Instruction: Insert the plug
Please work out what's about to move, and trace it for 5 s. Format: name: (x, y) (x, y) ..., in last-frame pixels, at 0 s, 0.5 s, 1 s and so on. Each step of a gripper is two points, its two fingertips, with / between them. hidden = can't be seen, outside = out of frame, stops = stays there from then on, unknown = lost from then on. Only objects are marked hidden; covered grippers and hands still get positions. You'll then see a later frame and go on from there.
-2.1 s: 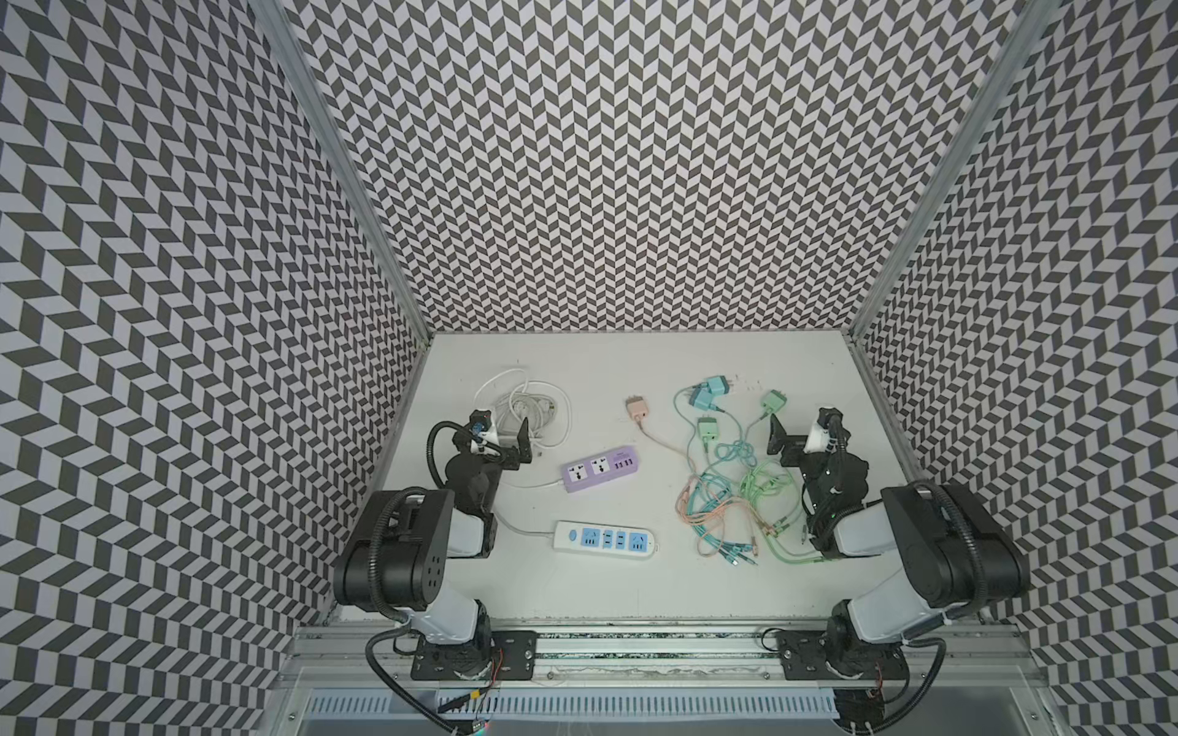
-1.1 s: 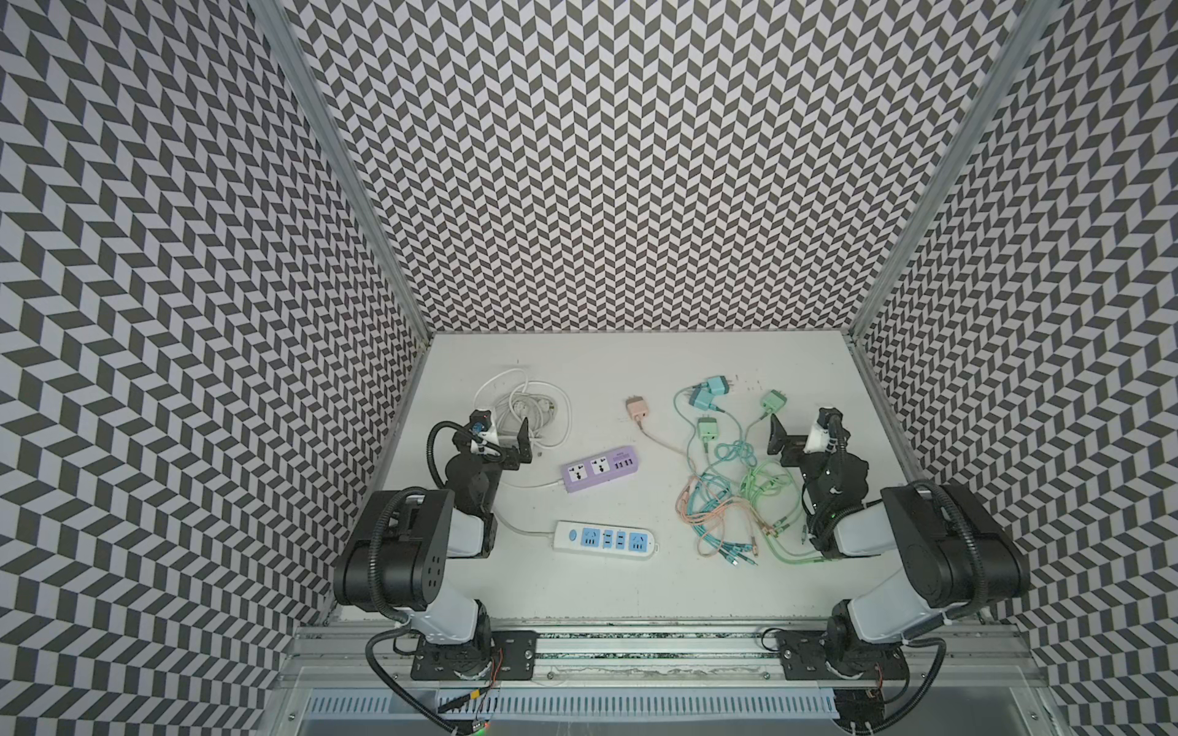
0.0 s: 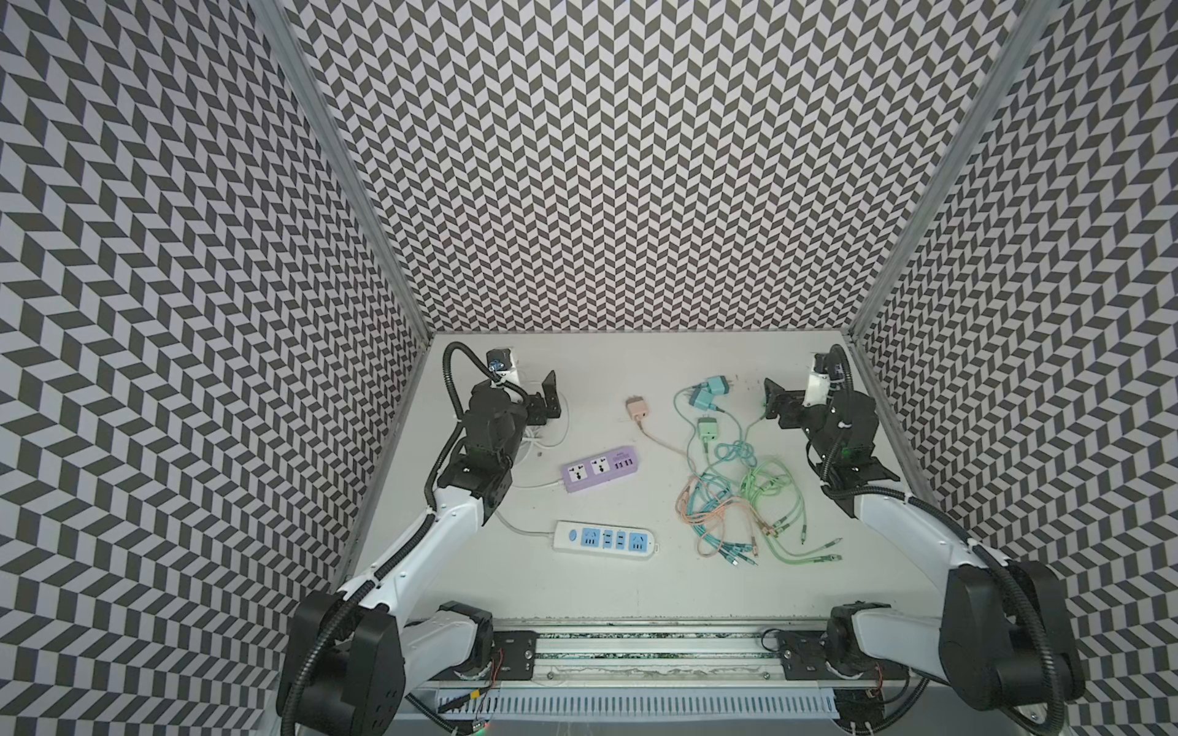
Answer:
left gripper: (506, 372)/(554, 370) (521, 394)/(563, 396) (529, 406)/(566, 410) (534, 417)/(567, 423) (537, 429)/(567, 436) (537, 430)/(565, 439) (539, 432)/(565, 442) (543, 435)/(566, 444) (552, 437)/(572, 446) (572, 439)/(587, 450) (587, 439)/(602, 451)
right gripper: (766, 379)/(814, 375) (733, 372)/(773, 368) (691, 382)/(726, 375) (660, 385)/(690, 377) (637, 383)/(663, 375) (628, 400)/(652, 394) (626, 407)/(649, 401) (627, 410)/(647, 405) (630, 406)/(646, 400) (629, 409)/(643, 397) (625, 430)/(638, 414)

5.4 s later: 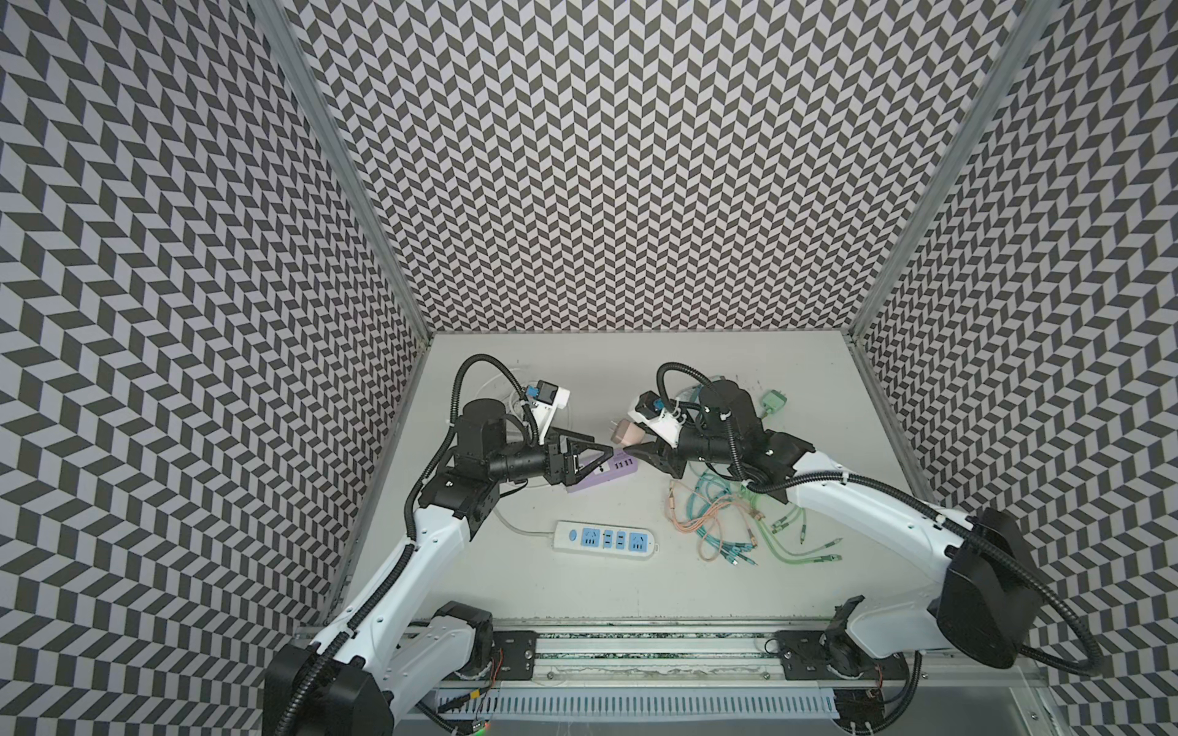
left gripper: (600, 438)/(613, 453) (607, 439)/(616, 451) (612, 442)/(615, 450) (613, 443)/(615, 449) (613, 441)/(616, 446) (611, 430)/(614, 435) stops
right gripper: (622, 447)/(633, 427) (613, 459)/(626, 434) (611, 462)/(624, 436) (611, 462)/(624, 435) (622, 464)/(635, 428) (638, 471)/(657, 433) (645, 470)/(657, 436) (652, 469)/(657, 439) (645, 461)/(650, 433) (634, 451)/(641, 424) (625, 442)/(632, 418)

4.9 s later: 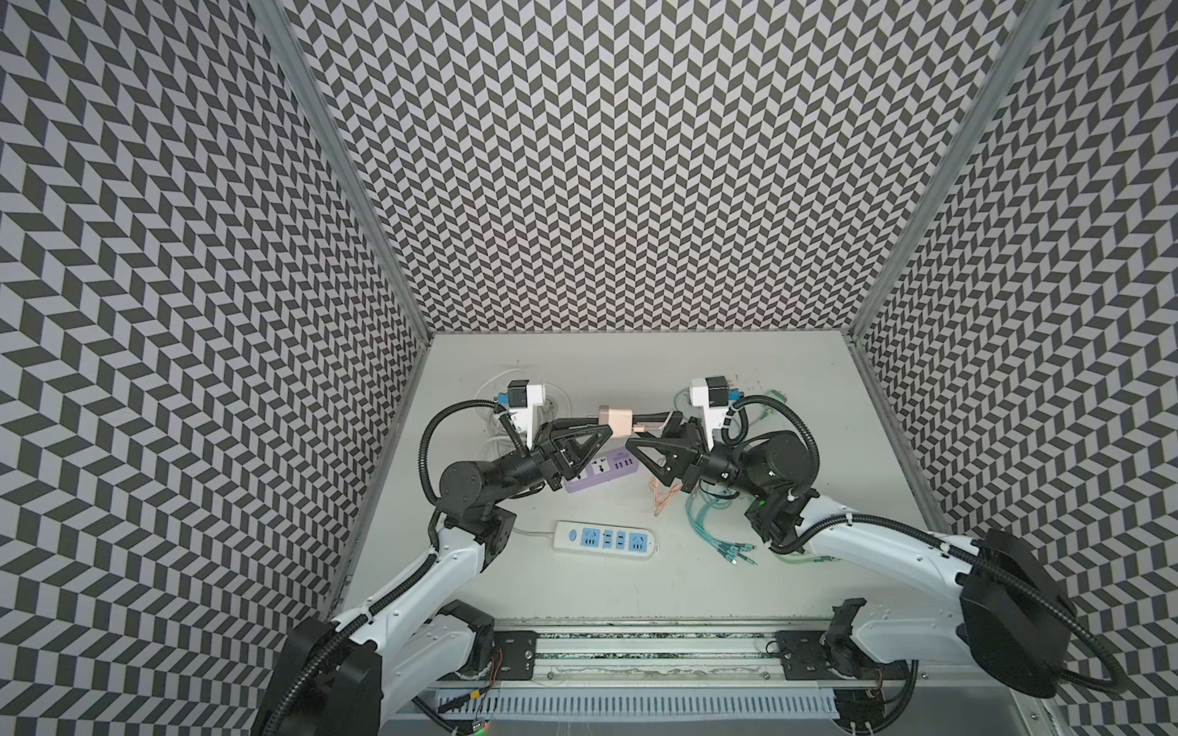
pink plug: (618, 421) (622, 421) (622, 420) (625, 418) (623, 408) (616, 380) (598, 364) (586, 354) (586, 384) (583, 416) (581, 434)
left gripper: (607, 423)/(613, 431) (613, 425)/(618, 432) (613, 423)/(618, 432) (609, 419)/(618, 438) (597, 422)/(612, 441) (575, 431)/(593, 438) (555, 446)/(572, 450) (556, 466)/(567, 468) (556, 475)/(565, 477) stops
right gripper: (626, 443)/(633, 418) (620, 436)/(628, 418) (620, 432)/(628, 416) (624, 430)/(630, 413) (625, 419)/(631, 401) (616, 391)/(623, 373) (598, 373)/(605, 356) (584, 361)/(593, 347) (585, 392)/(593, 379) (581, 425)/(588, 410) (580, 442)/(585, 427)

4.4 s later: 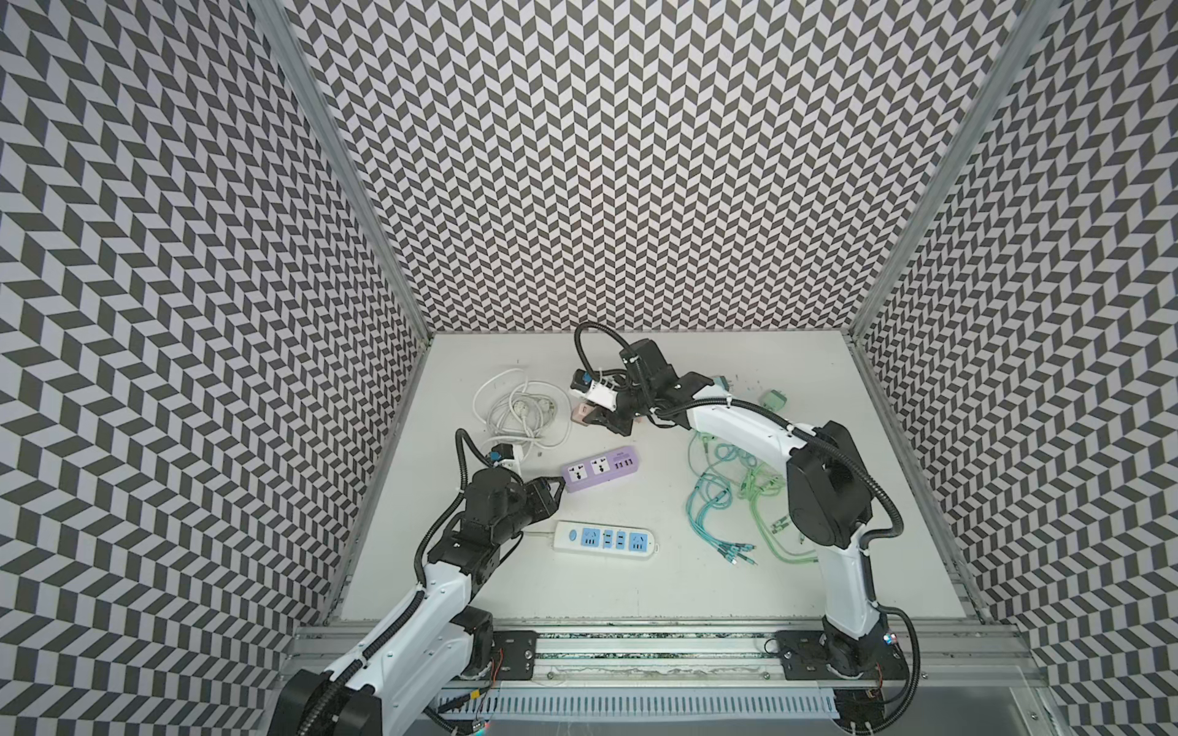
pink plug: (583, 412) (581, 431) (578, 446) (576, 455) (576, 458) (576, 461) (576, 464) (575, 463) stops
right gripper: (582, 421)/(589, 407) (581, 439)/(586, 424) (579, 454)/(582, 439) (578, 462)/(580, 448) (578, 465)/(580, 450) (578, 468)/(580, 453) (578, 471)/(580, 456) (576, 470)/(578, 456) stops

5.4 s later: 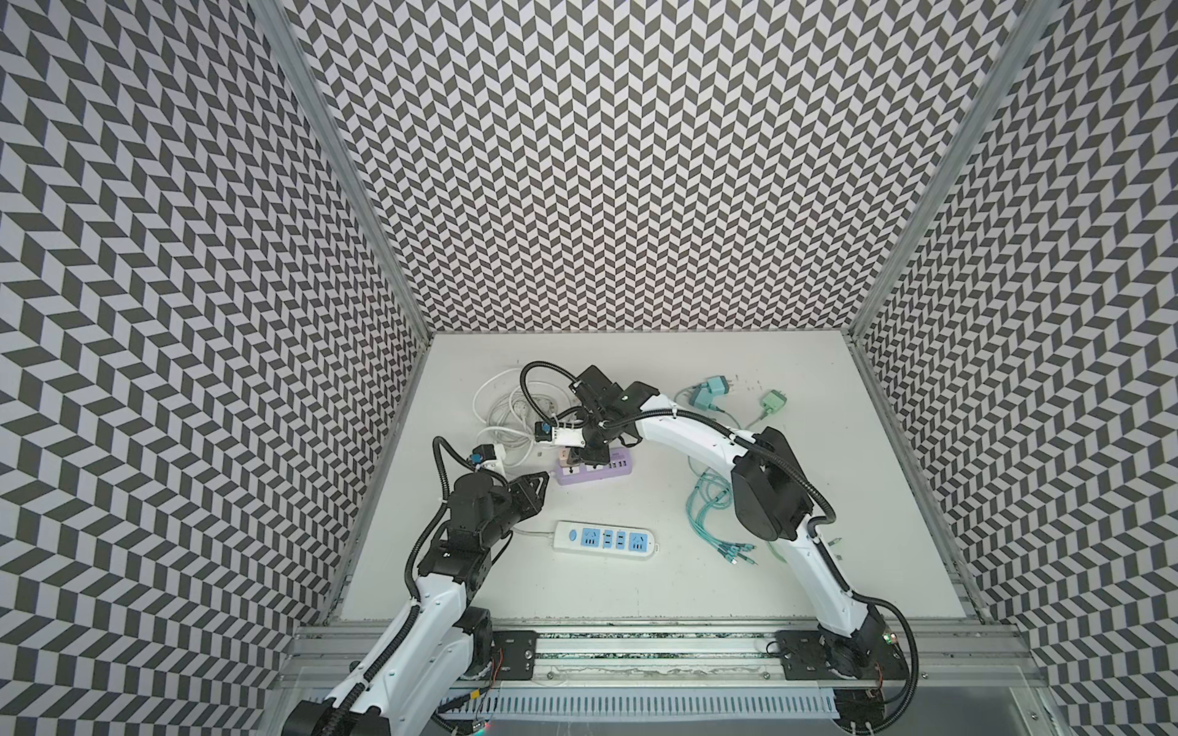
left gripper: (541, 471)/(548, 475) (542, 473)/(550, 477) (542, 475)/(551, 479) (543, 475)/(553, 478) (544, 466)/(556, 468) (545, 456)/(559, 458) (544, 452)/(560, 454) stops
right gripper: (571, 464)/(572, 449) (575, 473)/(578, 452) (579, 482)/(583, 456) (588, 486)/(595, 459) (619, 466)/(636, 461) (649, 447)/(677, 463) (668, 441)/(696, 456) (684, 439)/(710, 447) (699, 436)/(723, 438) stops

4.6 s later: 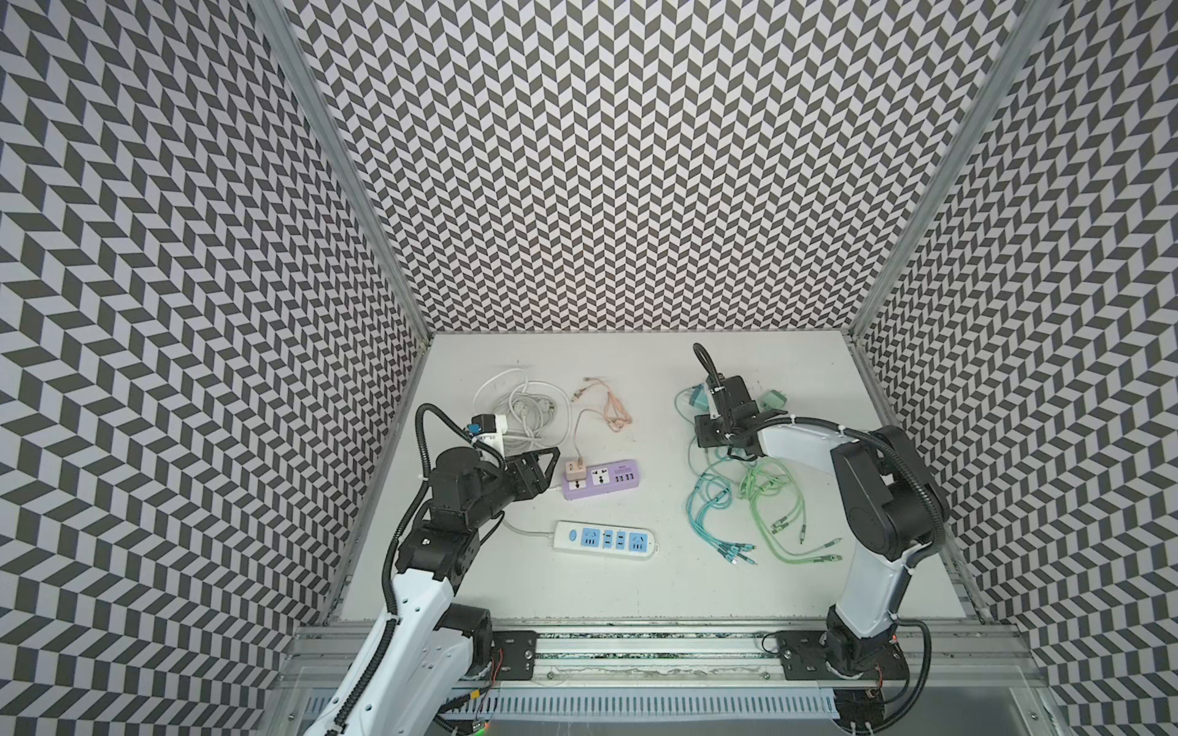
green plug: hidden hidden hidden (707, 412) (697, 411) (676, 420) (656, 439) (648, 453) (645, 461) stops
left gripper: (541, 447)/(560, 449) (541, 447)/(560, 449) (541, 447)/(560, 449) (546, 446)/(564, 449) (560, 446)/(576, 451) (578, 447)/(592, 455) (602, 452)/(615, 463) (619, 456)/(630, 467) (629, 459)/(635, 467) stops
right gripper: (698, 440)/(720, 440) (699, 438)/(718, 438) (699, 438)/(718, 438) (698, 422)/(716, 424) (688, 414)/(704, 411) (669, 429)/(684, 416) (652, 451)/(664, 432) (642, 467)/(654, 446) (636, 477)/(649, 454) stops

